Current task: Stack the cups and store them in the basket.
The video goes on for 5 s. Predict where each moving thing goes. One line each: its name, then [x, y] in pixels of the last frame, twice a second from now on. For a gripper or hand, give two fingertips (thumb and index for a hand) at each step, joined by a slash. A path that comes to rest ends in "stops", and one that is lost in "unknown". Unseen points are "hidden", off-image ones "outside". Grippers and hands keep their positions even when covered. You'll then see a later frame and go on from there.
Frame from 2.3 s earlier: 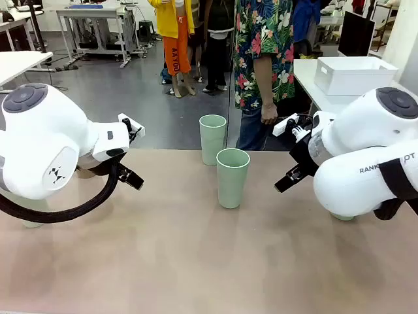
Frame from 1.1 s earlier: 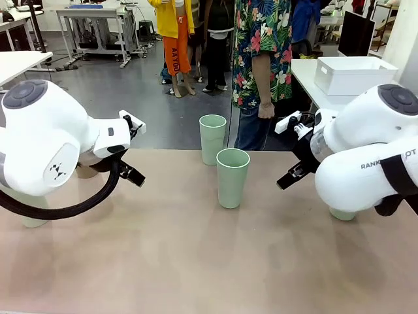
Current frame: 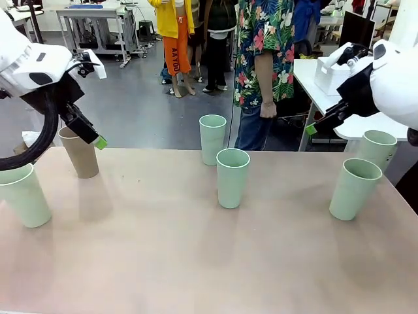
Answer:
hand on the left: [276, 114]/[272, 116] [277, 114]/[273, 116] [277, 115]/[273, 117] [277, 115]/[273, 117] [277, 115]/[273, 117] [277, 115]/[273, 117] [277, 115]/[274, 117] [277, 115]/[273, 116] [277, 114]/[273, 116] [274, 113]/[270, 114] [257, 113]/[252, 113]
robot's left gripper: [104, 147]/[92, 128] [109, 147]/[97, 129] [67, 126]/[63, 109] outside/[7, 101] outside outside outside stops
robot's right gripper: [325, 116]/[306, 131] [323, 118]/[304, 133] [365, 94]/[347, 110] [413, 99]/[405, 115] outside outside outside/[416, 123] stops

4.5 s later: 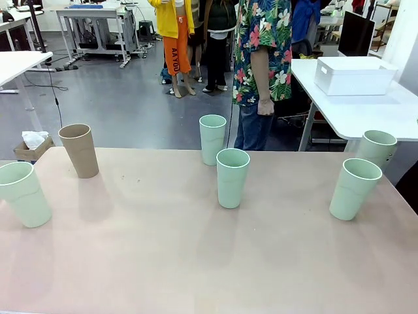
hand on the left: [274, 113]/[270, 114] [257, 113]/[252, 113] [232, 120]/[227, 118] [199, 135]/[195, 134] [176, 138]/[171, 139] [177, 140]/[172, 140] [173, 139]/[168, 138] [173, 143]/[167, 143] [170, 142]/[165, 141] [174, 141]/[170, 140] [181, 140]/[177, 140]
hand on the right: outside outside outside [257, 118]/[259, 116] [248, 130]/[251, 128] [244, 135]/[248, 133] [242, 136]/[246, 134] [244, 134]/[248, 132] [243, 135]/[247, 133] [244, 138]/[248, 137] [246, 140]/[250, 139]

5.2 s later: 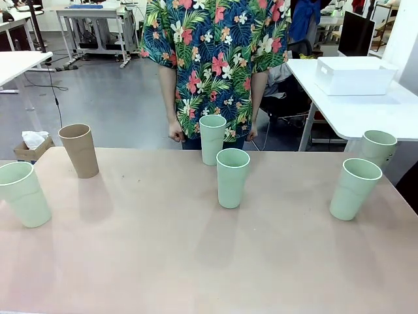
robot's left gripper: outside outside outside outside outside outside outside outside outside outside/[3, 185] outside/[17, 192]
robot's right gripper: outside outside outside [407, 146]/[409, 153] [407, 148]/[409, 155] [404, 150]/[409, 157] [392, 149]/[400, 158] [387, 151]/[395, 164] [384, 151]/[392, 164] [385, 150]/[393, 163] [382, 150]/[389, 163]

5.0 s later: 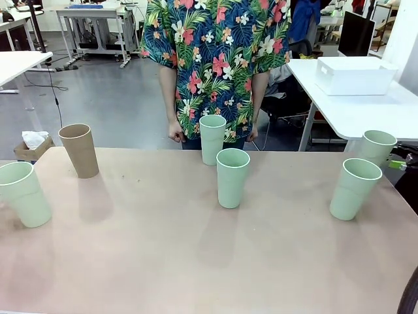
green plastic cup: [24, 195] [24, 195] [24, 195] [24, 195] [24, 195] [25, 195] [27, 194] [30, 194] [33, 195] stops
robot's left gripper: outside/[17, 192] outside/[20, 192] [0, 211]/[25, 191] outside/[25, 191] [3, 211]/[28, 191] [8, 211]/[34, 191] [16, 210]/[41, 191] [26, 208]/[48, 187] [29, 210]/[51, 189] [34, 214]/[56, 192] [34, 216]/[56, 195]
robot's right gripper: [382, 150]/[389, 163] [381, 152]/[388, 164] [372, 154]/[378, 166] [369, 154]/[376, 166] [367, 154]/[374, 166] [365, 155]/[372, 167] [363, 156]/[371, 168] [362, 156]/[369, 168] [357, 156]/[365, 168] stops

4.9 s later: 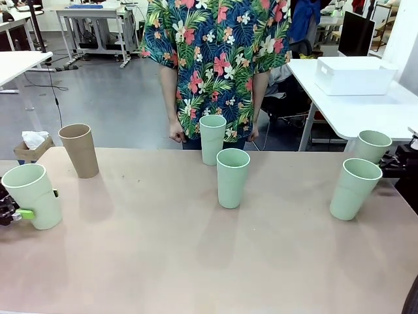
green plastic cup: [35, 196] [35, 196] [34, 197] [34, 197] [33, 195] [27, 172] [9, 139] [33, 117] [69, 125] [74, 124] [78, 126]
green plastic cup: [367, 156] [367, 156] [366, 156] [366, 156] [367, 155] [374, 127] [378, 102] [356, 117] [346, 128] stops
robot's left gripper: [34, 216]/[56, 195] [34, 216]/[56, 195] [40, 214]/[56, 199] [36, 216]/[56, 197] [37, 215]/[57, 197] [28, 192]/[50, 172] [2, 161]/[32, 139] [29, 135]/[57, 117] [73, 145]/[95, 130] [80, 144]/[101, 129] [84, 146]/[104, 132]
robot's right gripper: [354, 155]/[362, 167] [354, 153]/[363, 164] [353, 155]/[358, 162] [354, 154]/[361, 164] [354, 153]/[362, 164] [365, 120]/[371, 131] [367, 95]/[371, 106] [344, 114]/[348, 125] [331, 126]/[335, 138] stops

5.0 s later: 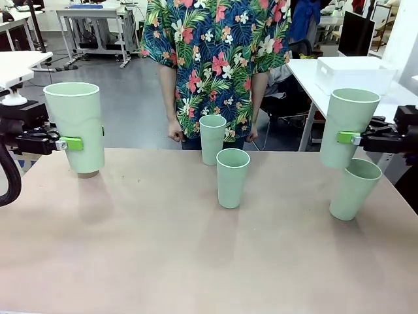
green plastic cup: [232, 178] [232, 178] [232, 178] [232, 178] [232, 178] [232, 178] [223, 156] [193, 114] [99, 55] [62, 41] [63, 63]
green plastic cup: [353, 189] [353, 189] [353, 189] [353, 189] [353, 189] [353, 189] [371, 156] [392, 101] [386, 41] [376, 40] [368, 75]
hand on the left: [184, 141]/[179, 140] [184, 141]/[179, 140] [182, 140]/[176, 139] [168, 135]/[163, 133] [179, 122]/[157, 124] [220, 132]/[195, 148] [230, 120]/[210, 143] [200, 79]/[176, 98] [113, 23]/[72, 28] [74, 0]/[27, 0] [74, 4]/[20, 10]
hand on the right: [247, 141]/[251, 140] [247, 141]/[251, 140] [250, 141]/[254, 140] [265, 142]/[272, 142] [312, 150]/[335, 155] [335, 165]/[377, 174] [350, 138]/[394, 140] [373, 83]/[412, 74] [364, 24]/[414, 21] [359, 4]/[415, 7] [356, 34]/[412, 16]

